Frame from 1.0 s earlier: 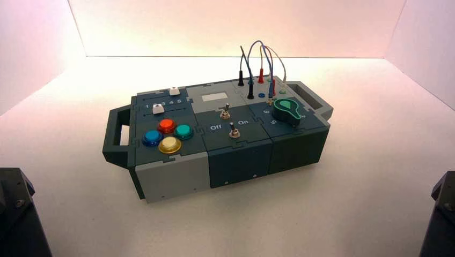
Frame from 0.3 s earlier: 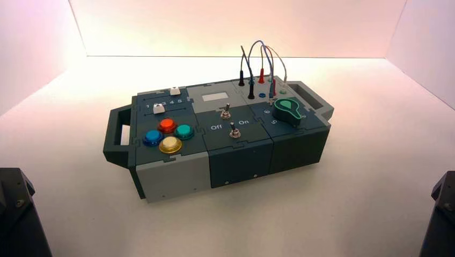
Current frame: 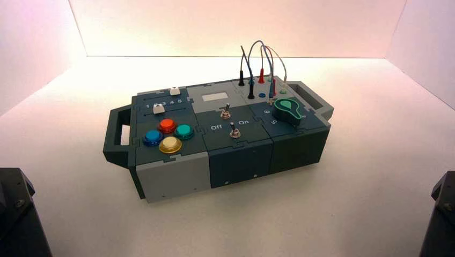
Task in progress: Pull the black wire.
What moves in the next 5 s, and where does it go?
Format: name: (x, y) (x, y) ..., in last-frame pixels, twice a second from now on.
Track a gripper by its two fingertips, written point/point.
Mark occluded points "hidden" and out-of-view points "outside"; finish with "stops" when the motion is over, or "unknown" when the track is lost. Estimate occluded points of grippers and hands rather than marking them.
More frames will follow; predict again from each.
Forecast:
robot's left gripper: outside (206, 17)/(230, 20) (211, 64)/(249, 77) (230, 77)/(268, 96) (237, 77)/(274, 95) (234, 71)/(268, 87) (234, 71)/(267, 88) (248, 81)/(253, 83) (248, 81)/(252, 83) (250, 58)/(253, 59) (240, 55)/(246, 58)
robot's right gripper: outside (386, 16)/(386, 16) (382, 22)/(382, 22) (383, 21)/(383, 21) (385, 15)/(385, 15) stops

